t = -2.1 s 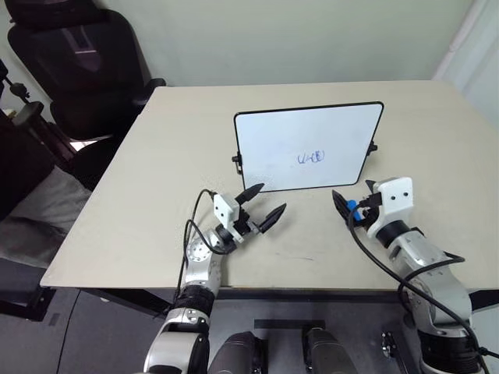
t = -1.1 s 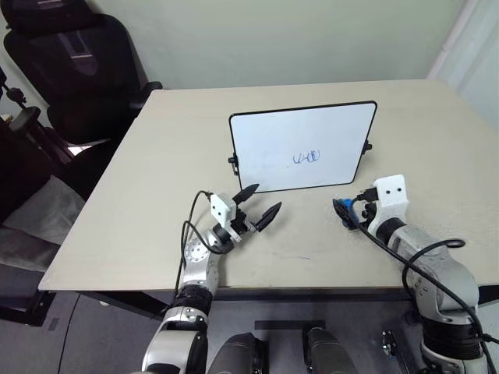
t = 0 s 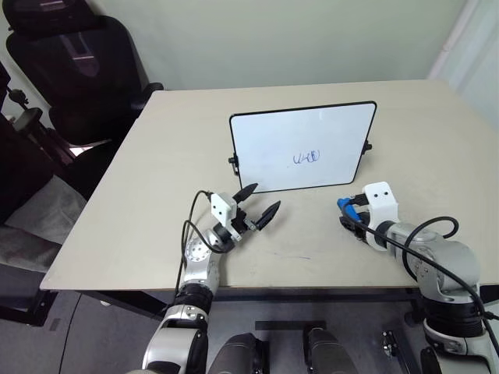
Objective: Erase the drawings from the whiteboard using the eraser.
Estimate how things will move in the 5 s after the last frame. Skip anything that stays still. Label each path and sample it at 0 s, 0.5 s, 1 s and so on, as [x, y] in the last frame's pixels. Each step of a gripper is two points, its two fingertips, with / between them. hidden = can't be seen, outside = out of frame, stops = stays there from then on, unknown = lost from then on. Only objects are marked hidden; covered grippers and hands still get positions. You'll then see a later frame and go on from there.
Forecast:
blue eraser: [349, 210] [334, 187] [319, 165] [309, 160] [310, 143] [309, 171] [312, 153] [308, 168] [301, 173] [299, 175] [298, 176]
left gripper: [258, 183]/[281, 200] [257, 184]/[280, 201] [257, 184]/[279, 201] [253, 182]/[276, 199] [252, 182]/[274, 199] [251, 181]/[273, 198] [249, 181]/[272, 198] stops
right gripper: [340, 217]/[352, 200] [331, 194]/[341, 185] [317, 174]/[328, 167] [306, 168]/[317, 162] [308, 153]/[318, 146] [306, 177]/[316, 171] [308, 162]/[318, 153] [304, 174]/[314, 166] [297, 181]/[307, 171] [296, 182]/[306, 172] [294, 184]/[304, 173]

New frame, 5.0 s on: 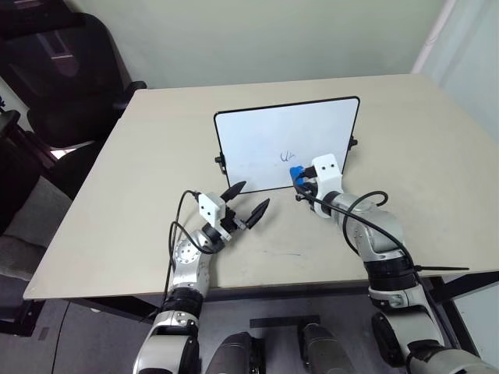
blue eraser: [298, 176] [293, 159] [290, 170] [283, 147] [281, 135] [278, 147] [271, 170] [282, 162] [282, 163] [273, 159] [305, 154]
right gripper: [294, 184]/[304, 173] [290, 167]/[300, 156] [286, 178]/[296, 165] [280, 157]/[289, 143] [278, 146]/[287, 131] [275, 157]/[284, 142] [269, 179]/[277, 163] [280, 170]/[287, 154] [280, 172]/[287, 156] [271, 168]/[277, 153] [303, 163]/[309, 146]

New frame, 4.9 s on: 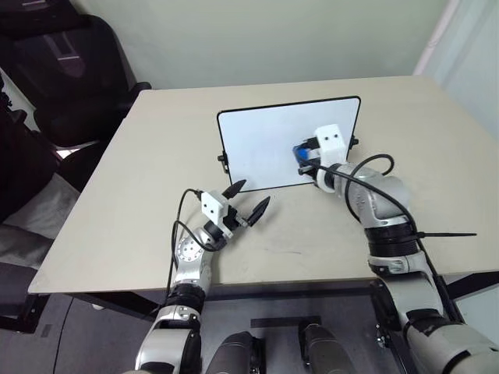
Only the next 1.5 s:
blue eraser: [301, 155] [320, 152] [356, 189] [352, 210]
right gripper: [299, 163]/[305, 146] [319, 162]/[325, 146] [353, 200]/[362, 182] [347, 219]/[358, 201]

